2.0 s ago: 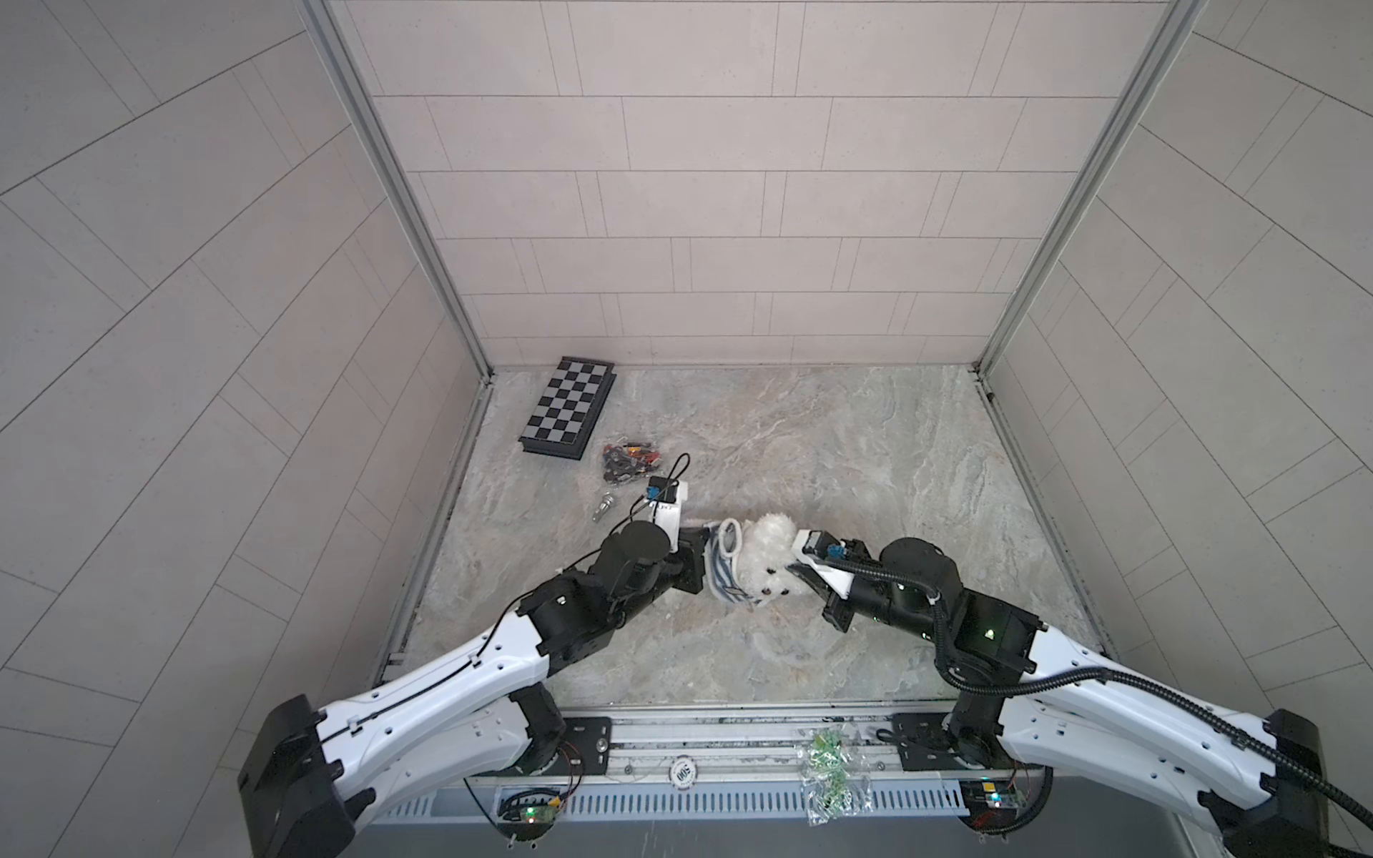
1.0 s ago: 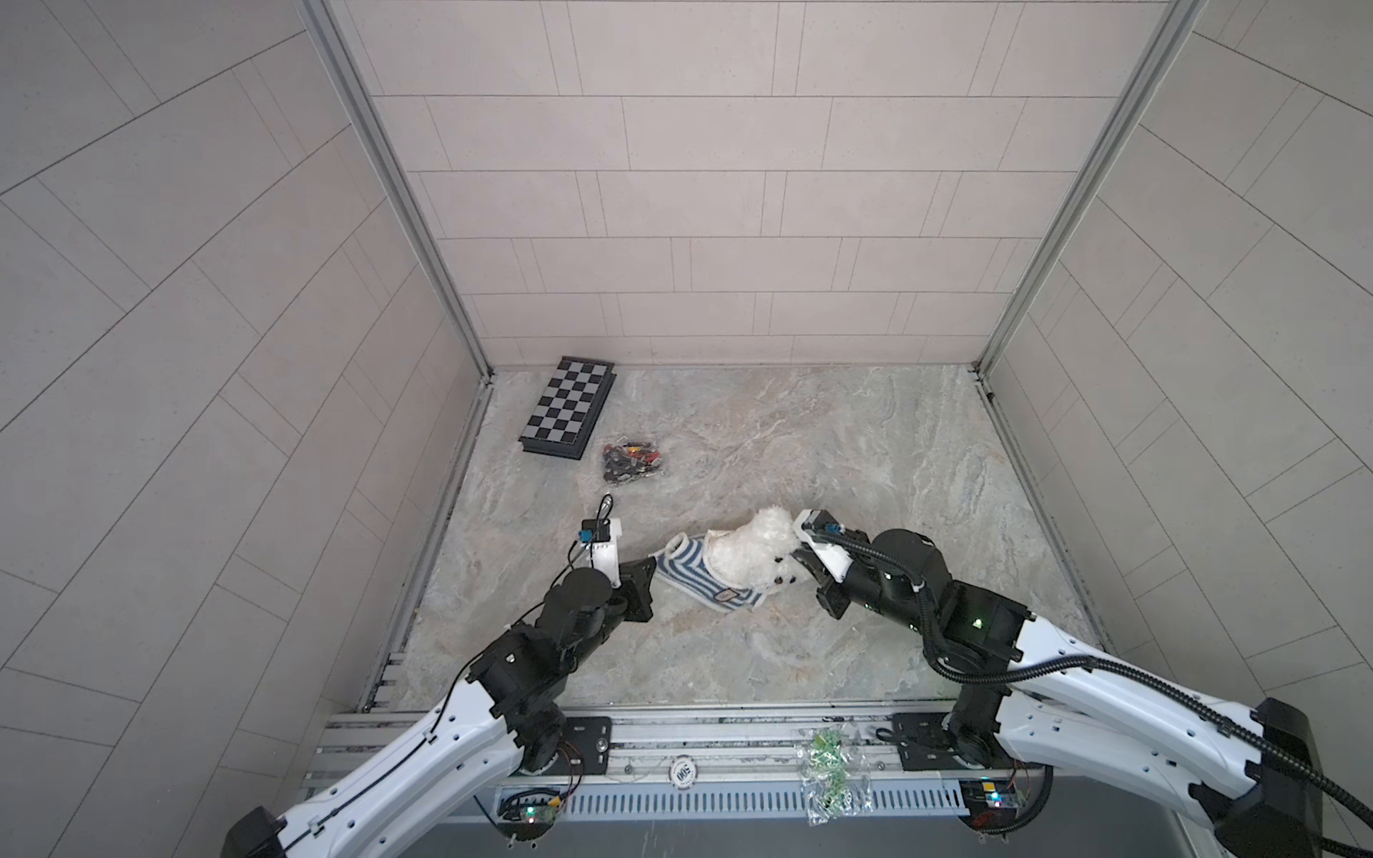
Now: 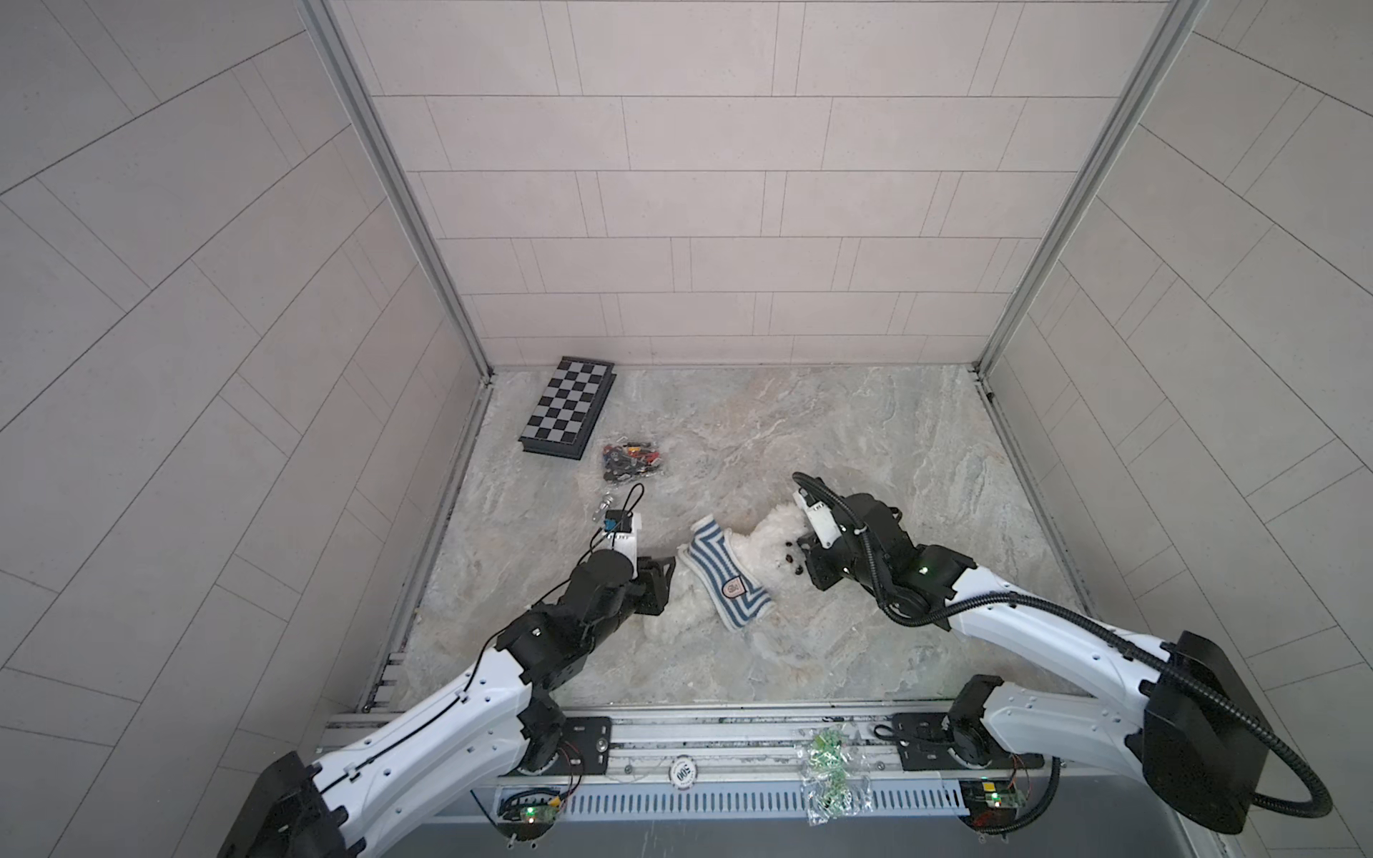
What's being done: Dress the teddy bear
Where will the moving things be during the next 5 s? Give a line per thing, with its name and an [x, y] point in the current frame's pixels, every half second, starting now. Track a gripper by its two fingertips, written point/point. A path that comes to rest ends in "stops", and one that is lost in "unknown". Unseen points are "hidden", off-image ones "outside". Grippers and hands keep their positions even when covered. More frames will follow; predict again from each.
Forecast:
left gripper: [676, 558]/[669, 579] [700, 569]/[691, 593] [711, 576]/[702, 598] [730, 596]/[720, 613] [741, 607]/[734, 619] [733, 601]/[728, 614] [716, 606]/[712, 618] [723, 610]/[716, 622] [725, 613]/[719, 623] [713, 613]/[708, 625] [694, 609]/[690, 622]
right gripper: [796, 543]/[807, 532] [800, 544]/[811, 535] [802, 567]/[816, 558] [793, 590]/[808, 579] [792, 582]/[806, 573] [802, 573]/[815, 565] [809, 572]/[821, 564] stops

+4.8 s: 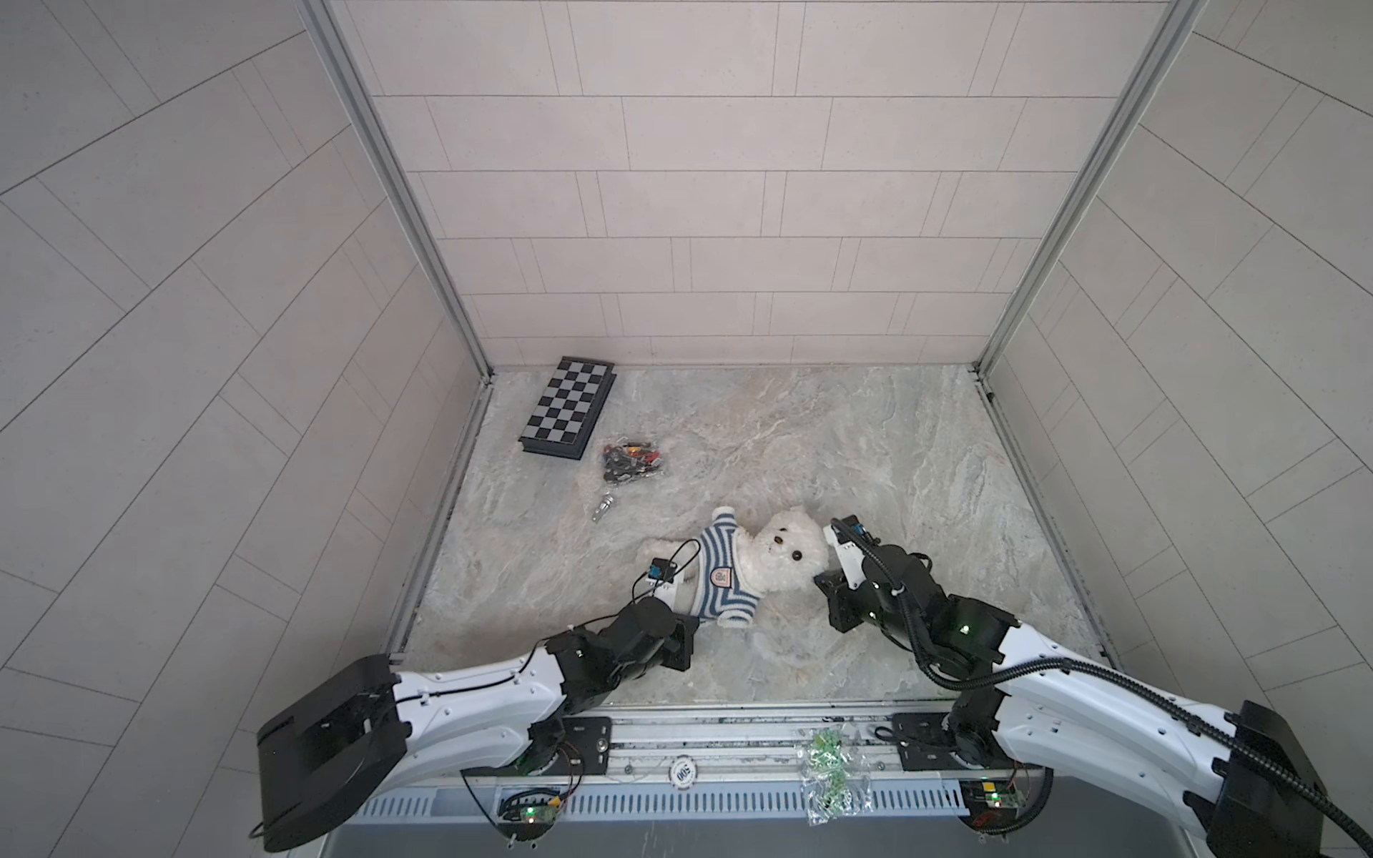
blue and white striped sweater: [723, 568] [719, 566] [715, 568] [711, 570] [706, 566] [723, 551] [736, 549] [736, 549] [739, 551] [743, 553] [751, 557]
left gripper: [699, 613]/[695, 626] [689, 605]/[684, 618] [690, 597]/[684, 611] [691, 589]/[684, 604] [672, 562]/[667, 577] [672, 556]/[667, 571] [667, 508]/[663, 526] [675, 507]/[671, 524] [688, 523]/[684, 541] [705, 552]/[700, 569] [734, 569]/[727, 584]
right gripper: [813, 579]/[824, 568] [813, 573]/[826, 564] [804, 576]/[817, 565] [795, 579]/[808, 566] [789, 560]/[802, 549] [804, 532]/[817, 523] [809, 530]/[822, 519] [798, 556]/[814, 542] [782, 576]/[797, 561] [765, 591]/[778, 578] [762, 583]/[775, 572]

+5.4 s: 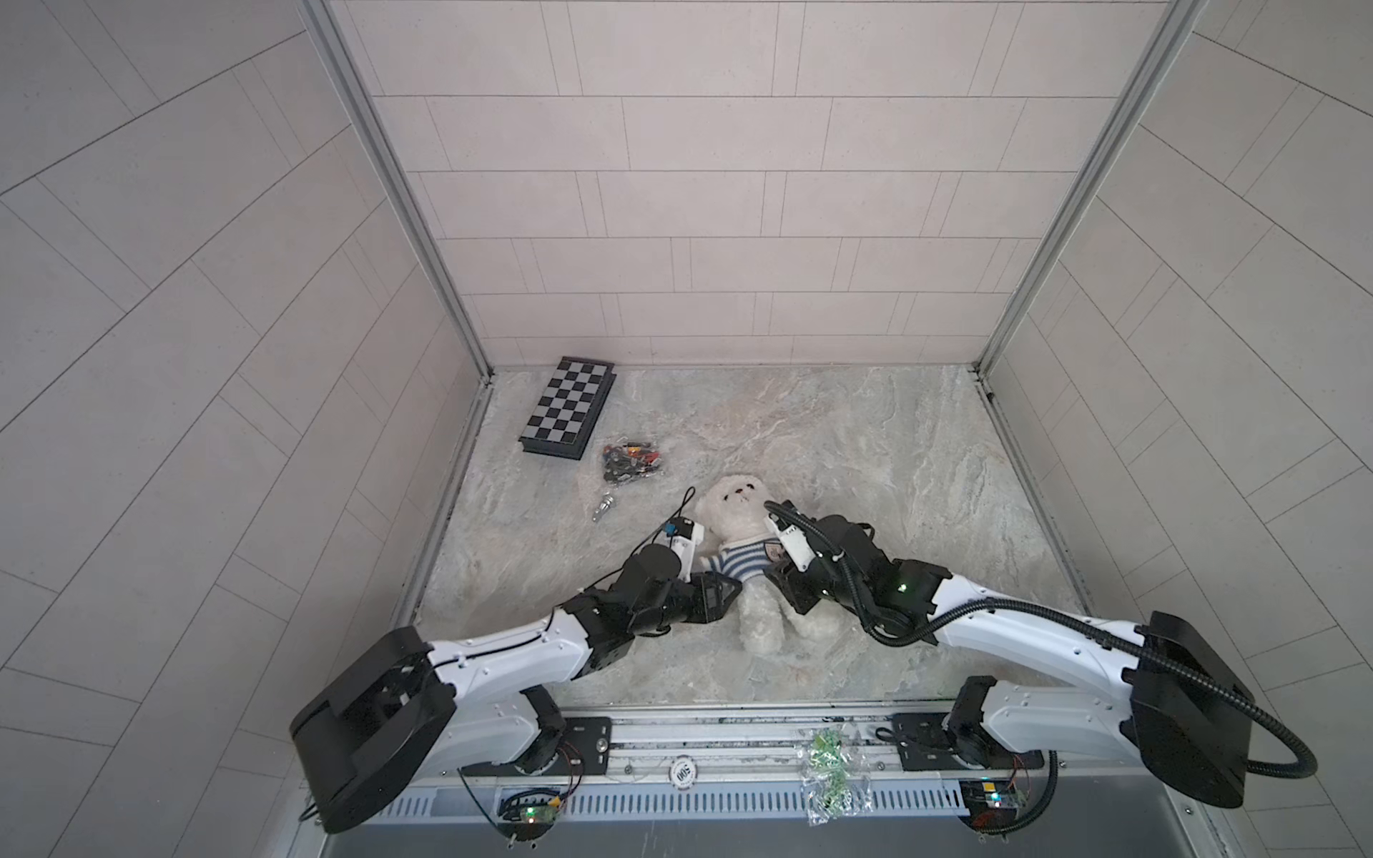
left gripper: [742, 579]/[734, 594] [708, 560]/[699, 577] [718, 566]/[709, 579] [721, 558]/[712, 573] [719, 540]/[711, 555] [736, 550]/[730, 563] [738, 557]/[732, 569] [723, 565]/[716, 579] [726, 585]/[717, 600] [744, 578]/[738, 593] [754, 571]/[749, 585]
right gripper: [764, 573]/[775, 562] [775, 556]/[783, 547] [789, 560]/[795, 549] [792, 558]/[798, 547] [776, 563]/[786, 552] [741, 566]/[751, 555] [754, 563]/[765, 554] [768, 572]/[778, 562] [768, 578]/[779, 568] stops

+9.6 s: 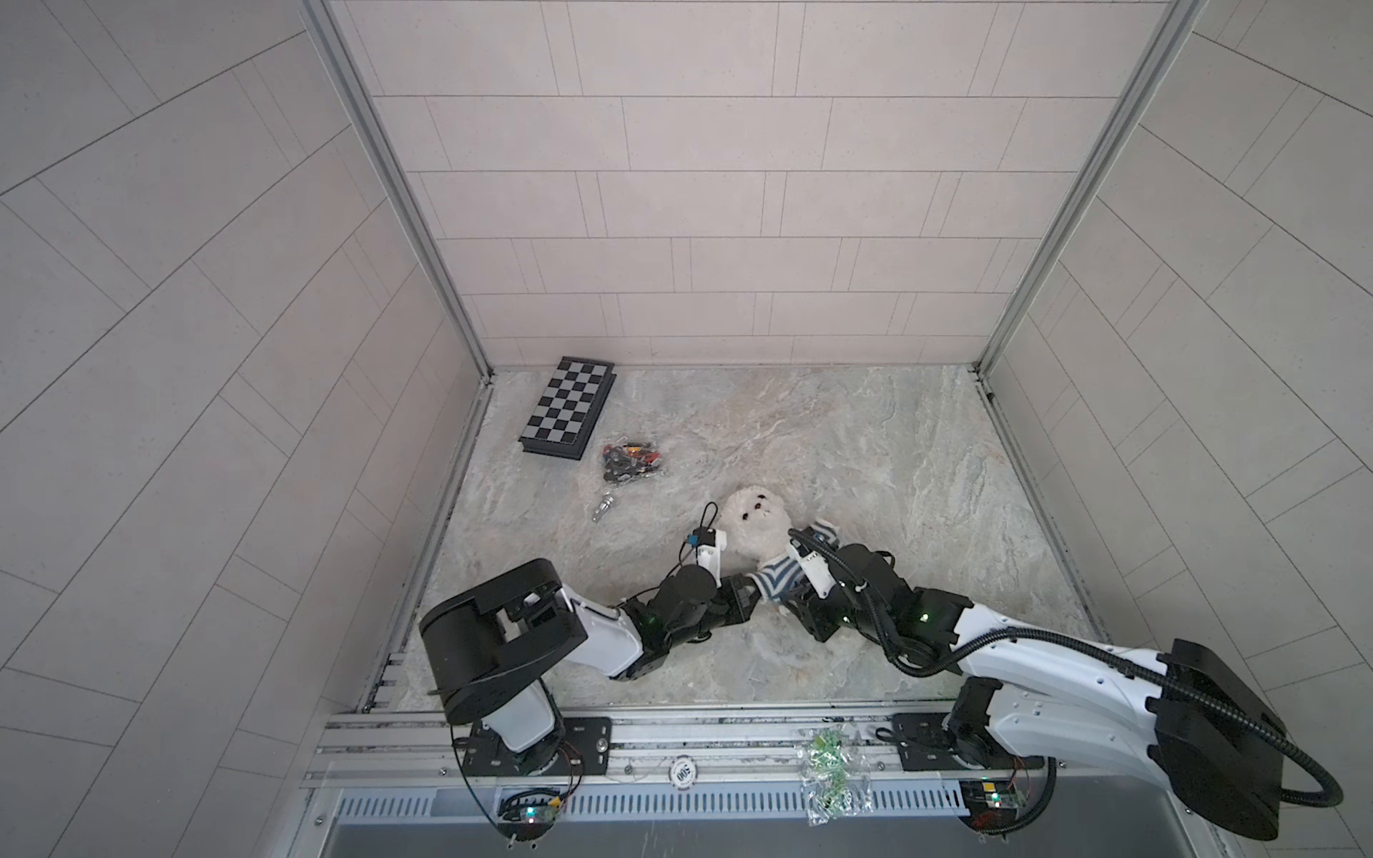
white teddy bear: [785, 560] [781, 558] [777, 561] [769, 565] [758, 566] [759, 566] [760, 565] [760, 565] [753, 569] stops
blue and white striped sweater: [792, 564] [790, 560] [786, 561] [773, 565] [760, 570] [762, 568] [764, 564] [763, 563] [753, 567] stops
left gripper: [762, 581]/[759, 592] [760, 583]/[754, 594] [753, 586]/[748, 597] [757, 597]/[751, 608] [747, 606]/[743, 619] [735, 604]/[730, 617] [723, 601]/[717, 614] [712, 596]/[705, 609] [702, 585]/[696, 600] [692, 574]/[687, 591] [719, 566]/[714, 582]
right gripper: [781, 598]/[792, 588] [804, 580]/[813, 569] [808, 580]/[815, 570] [790, 584]/[798, 573] [775, 585]/[784, 575] [779, 583]/[788, 572] [784, 579]/[792, 569] [785, 577]/[794, 566] [778, 575]/[788, 564] stops

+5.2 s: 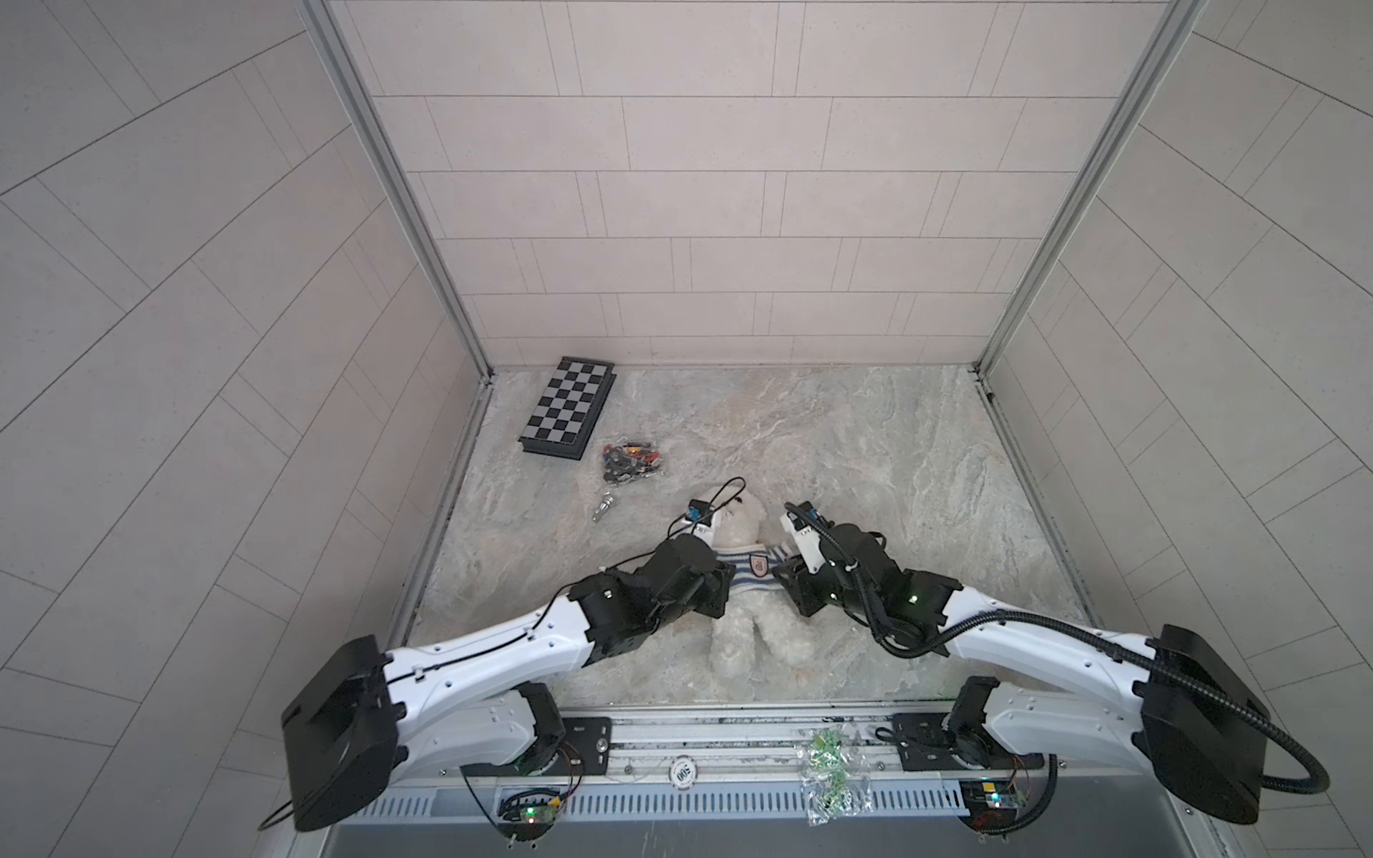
white teddy bear: [751, 577] [751, 577] [736, 572] stops
blue and white striped sweater: [749, 568] [755, 568] [743, 570] [731, 574] [729, 575] [728, 575] [722, 575] [720, 572] [719, 568] [724, 565] [729, 562]
right gripper: [772, 568]/[783, 560] [804, 553]/[817, 547] [774, 574]/[787, 565] [759, 586]/[772, 577] [770, 588]/[783, 579] [762, 588]/[775, 581] [746, 596]/[757, 586] [744, 593]/[755, 583] [747, 586]/[757, 577] [755, 574]/[766, 567] [762, 566]/[772, 560]

